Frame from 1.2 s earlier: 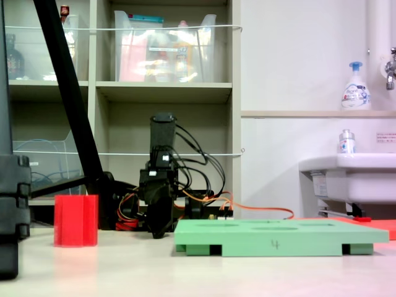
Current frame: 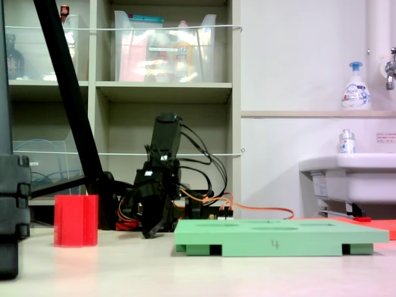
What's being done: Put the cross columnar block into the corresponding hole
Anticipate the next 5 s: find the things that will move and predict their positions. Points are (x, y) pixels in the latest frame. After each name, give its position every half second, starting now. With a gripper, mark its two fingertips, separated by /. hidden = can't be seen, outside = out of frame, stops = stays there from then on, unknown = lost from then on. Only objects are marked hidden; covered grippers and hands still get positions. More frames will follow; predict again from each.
red cross-shaped block: (76, 221) (76, 221) (76, 221) (76, 221) (76, 221) (76, 221) (77, 219) (98, 207) (166, 179) (212, 182) (250, 194)
gripper: (152, 265)/(152, 245) (139, 246)/(136, 237) (137, 202)/(143, 194) (127, 183)/(137, 177) (117, 191)/(124, 189) (114, 204)/(116, 212) (112, 211)/(112, 217) (124, 192)/(129, 198) (153, 171)/(184, 168) (194, 173)/(233, 174) (215, 185)/(252, 186)

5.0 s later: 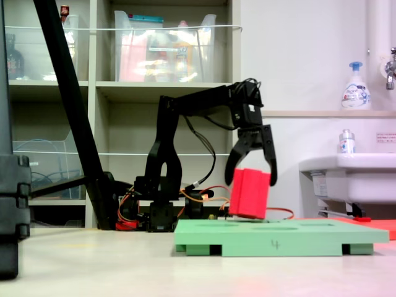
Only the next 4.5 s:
red cross-shaped block: (250, 194) (261, 193) (261, 194) (259, 197) (262, 202) (263, 208) (262, 213) (260, 218) stops
gripper: (215, 185)/(252, 186) (227, 186)/(263, 187) (224, 185)/(261, 186) (223, 189)/(259, 191) (227, 192)/(263, 194) (229, 199)/(265, 201) (216, 201)/(260, 205) (206, 164)/(260, 162) (172, 186)/(193, 163) (165, 253)/(168, 226)

